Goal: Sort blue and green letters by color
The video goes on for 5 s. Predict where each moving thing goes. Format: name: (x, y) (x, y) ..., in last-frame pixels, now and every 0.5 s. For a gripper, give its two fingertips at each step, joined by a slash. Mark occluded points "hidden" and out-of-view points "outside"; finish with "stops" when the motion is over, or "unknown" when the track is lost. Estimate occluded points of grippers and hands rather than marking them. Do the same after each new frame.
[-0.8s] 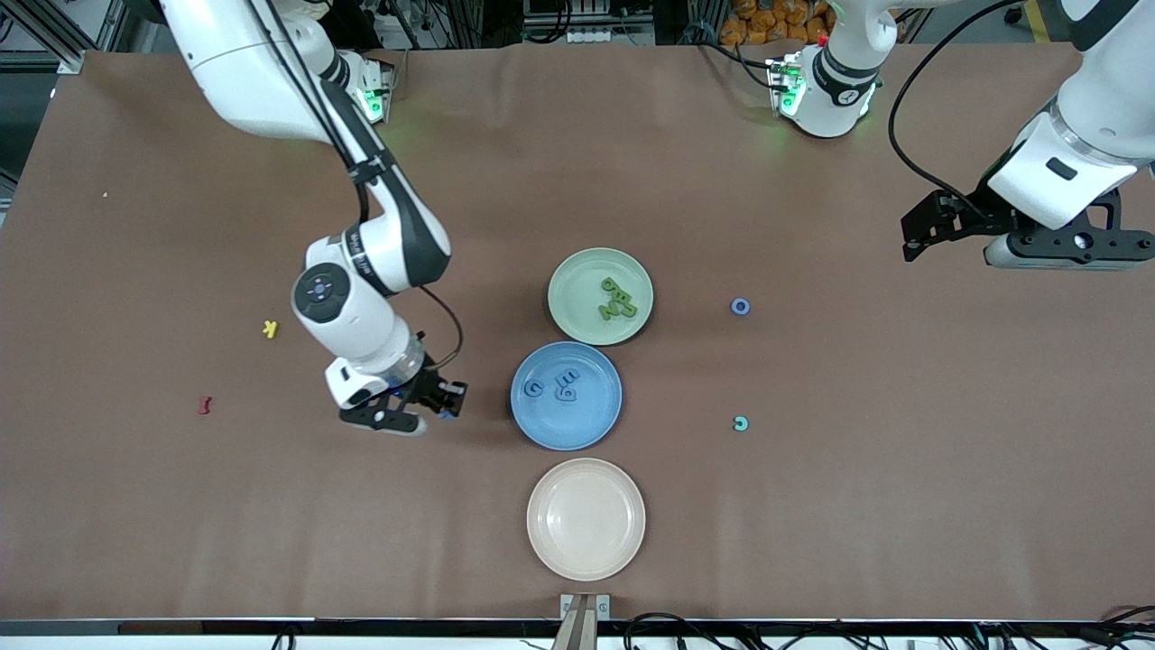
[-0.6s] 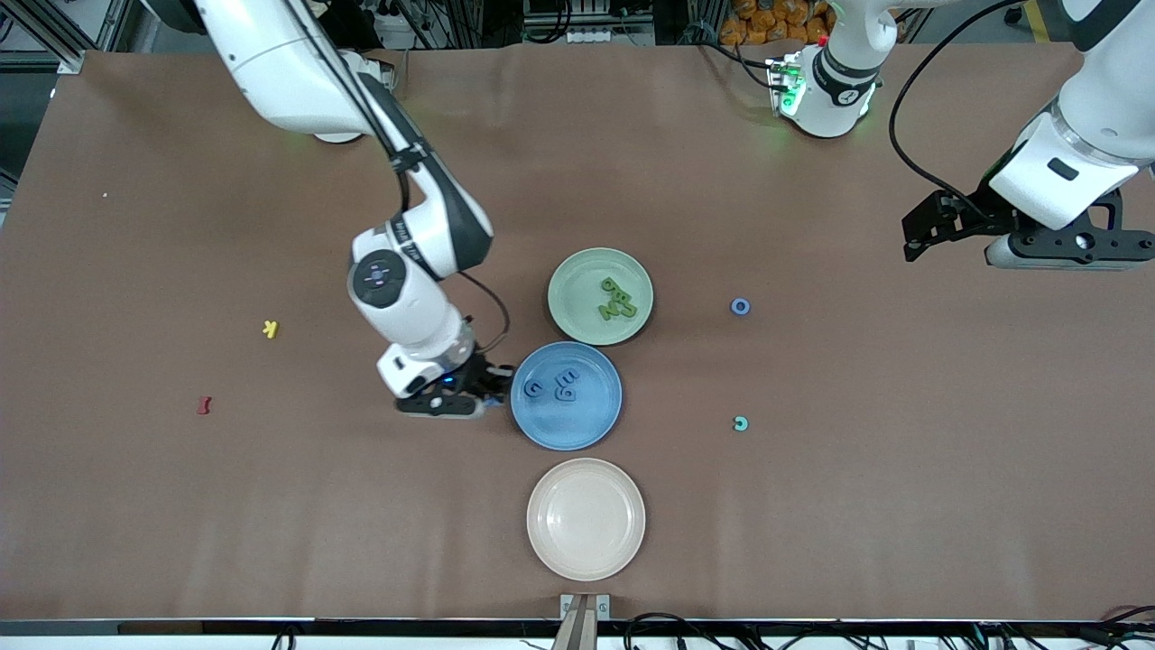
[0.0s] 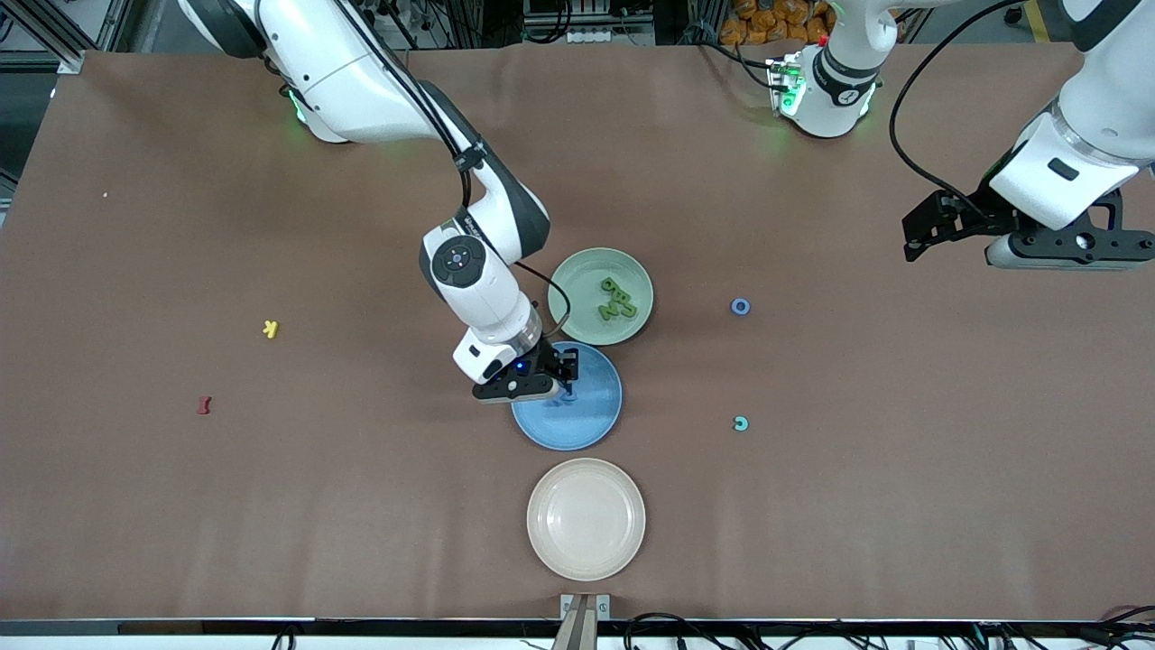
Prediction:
robot's right gripper: (543, 390)/(569, 387) (528, 384)/(577, 379) (511, 394)/(560, 391) (470, 409)/(520, 404) (407, 405)/(460, 396) (330, 406)/(387, 395) (261, 398)/(322, 389) (174, 369)/(239, 363) (92, 337)/(165, 335) outside/(81, 292) outside/(31, 257)

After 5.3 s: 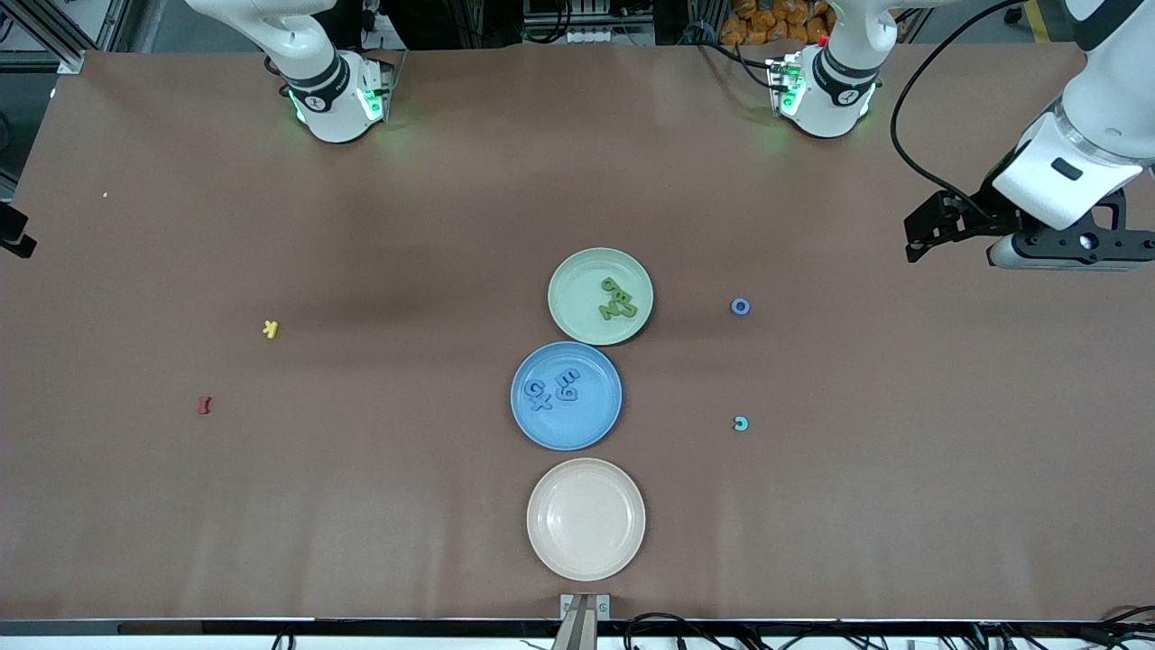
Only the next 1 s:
robot's right gripper: outside/(31, 252) outside/(61, 248) outside/(83, 252)

